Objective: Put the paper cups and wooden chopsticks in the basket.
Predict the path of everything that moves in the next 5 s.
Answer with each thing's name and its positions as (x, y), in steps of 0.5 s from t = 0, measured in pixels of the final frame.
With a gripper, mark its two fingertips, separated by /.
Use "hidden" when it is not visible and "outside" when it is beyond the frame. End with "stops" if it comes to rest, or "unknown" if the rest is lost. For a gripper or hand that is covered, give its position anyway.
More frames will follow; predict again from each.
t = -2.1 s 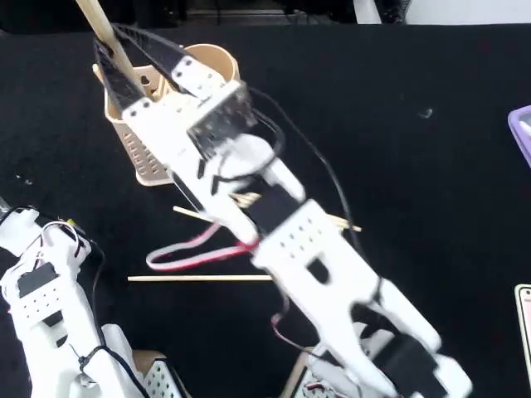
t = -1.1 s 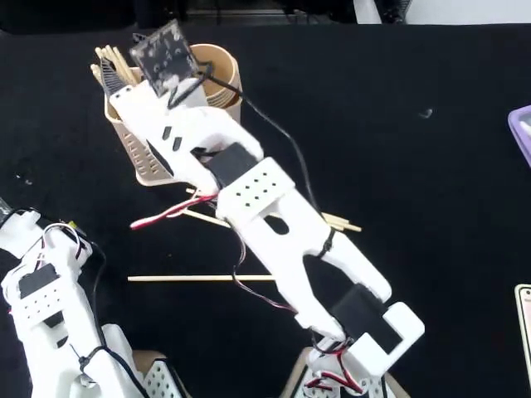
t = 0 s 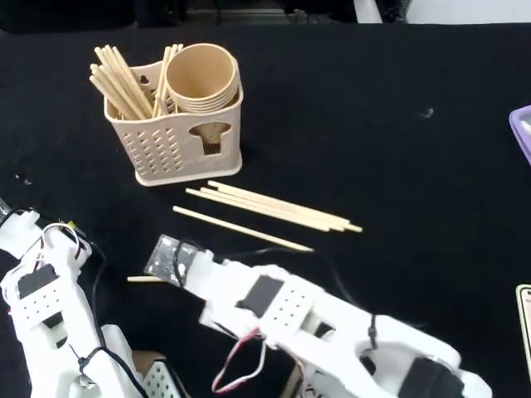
wooden chopstick: (206, 279) (205, 279) (205, 279) (205, 279) (205, 278) (224, 255) (243, 250) (243, 249) (242, 253) (231, 264) (198, 223)
wooden chopstick: (243, 230) (244, 230) (244, 230) (245, 231) (245, 231) (245, 231) (245, 231) (245, 231) (241, 237) (225, 258) (194, 216)
right gripper: (219, 295)/(231, 269) (224, 293)/(235, 269) (229, 291)/(238, 268) (234, 289)/(242, 267) (239, 281)/(241, 274) (251, 269)/(254, 261) (267, 260)/(270, 252) (265, 260)/(275, 235) (262, 259)/(268, 243) (251, 273)/(255, 264) (214, 239)/(221, 230)

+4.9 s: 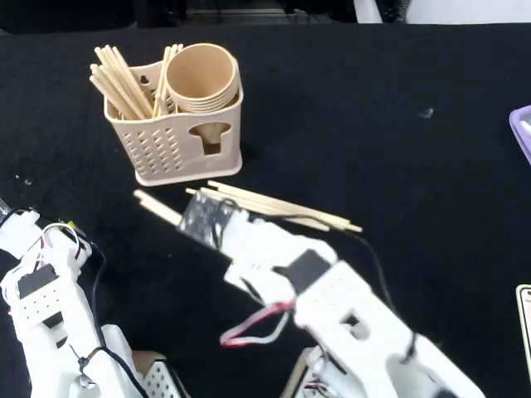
wooden chopstick: (209, 240) (152, 155) (129, 98) (106, 41) (119, 70) (131, 98) stops
wooden chopstick: (205, 233) (149, 147) (129, 93) (108, 39) (121, 66) (134, 94) stops
wooden chopstick: (257, 210) (257, 210) (257, 210) (257, 210) (257, 210) (257, 210) (257, 210) (258, 210) (262, 234) (254, 270) (226, 275)
wooden chopstick: (272, 209) (272, 209) (272, 209) (272, 209) (272, 209) (272, 209) (272, 209) (272, 210) (278, 236) (272, 275) (245, 278)
wooden chopstick: (279, 202) (279, 202) (279, 202) (279, 202) (279, 202) (279, 202) (279, 202) (279, 203) (268, 222) (252, 247) (252, 247)
wooden chopstick: (290, 209) (290, 209) (290, 209) (290, 209) (290, 209) (290, 209) (290, 209) (290, 210) (283, 226) (274, 247) (274, 247)
right gripper: (226, 252)/(231, 244) (168, 186)/(181, 174) (134, 119)/(148, 107) (101, 52)/(114, 41) (178, 107)/(200, 94) (254, 161)/(286, 148) (294, 233)/(314, 210) (302, 228)/(313, 209) (311, 250)/(315, 238) (303, 284)/(307, 275) (262, 288)/(268, 276)

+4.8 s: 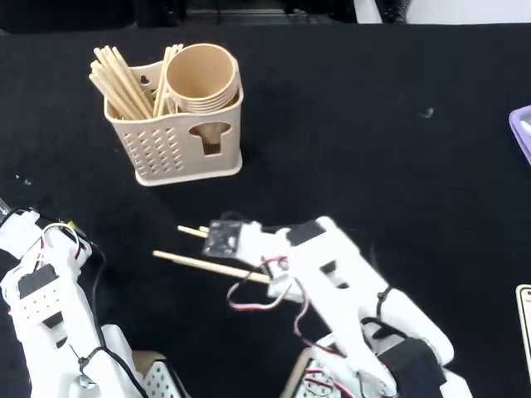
wooden chopstick: (232, 271) (217, 281) (217, 281) (202, 249) (162, 167) (113, 38) (121, 47) (135, 84) (138, 91) stops
wooden chopstick: (251, 276) (237, 281) (235, 281) (213, 250) (164, 174) (118, 43) (126, 50) (141, 87) (144, 95) stops
right gripper: (280, 286)/(284, 278) (236, 292)/(244, 274) (216, 285)/(221, 272) (194, 252)/(199, 242) (170, 181)/(178, 170) (93, 18)/(111, 11) (107, 34)/(125, 21) (149, 90)/(180, 70) (219, 223)/(235, 200) (241, 252)/(251, 234) (246, 248)/(250, 240)

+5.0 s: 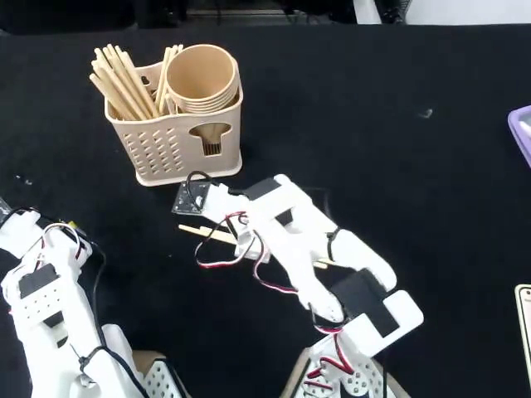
wooden chopstick: (252, 247) (230, 212) (114, 53) (108, 30) (121, 48) (133, 128) stops
wooden chopstick: (273, 248) (247, 218) (133, 73) (114, 40) (128, 54) (158, 92) stops
left gripper: (37, 257)/(43, 253) (37, 257)/(43, 253) (37, 257)/(43, 253) (37, 257)/(43, 253) (37, 257)/(43, 253) (38, 255)/(45, 251) (78, 238)/(85, 235) (98, 250)/(104, 249) (118, 262)/(124, 262) (129, 269)/(136, 270) (129, 269)/(136, 270)
right gripper: (246, 248)/(250, 240) (231, 216)/(236, 207) (121, 82)/(136, 70) (92, 22)/(108, 12) (109, 42)/(136, 25) (176, 85)/(209, 61) (290, 173)/(330, 166) (310, 207)/(338, 202) (329, 240)/(345, 238) (340, 260)/(349, 260) (340, 260)/(349, 260)

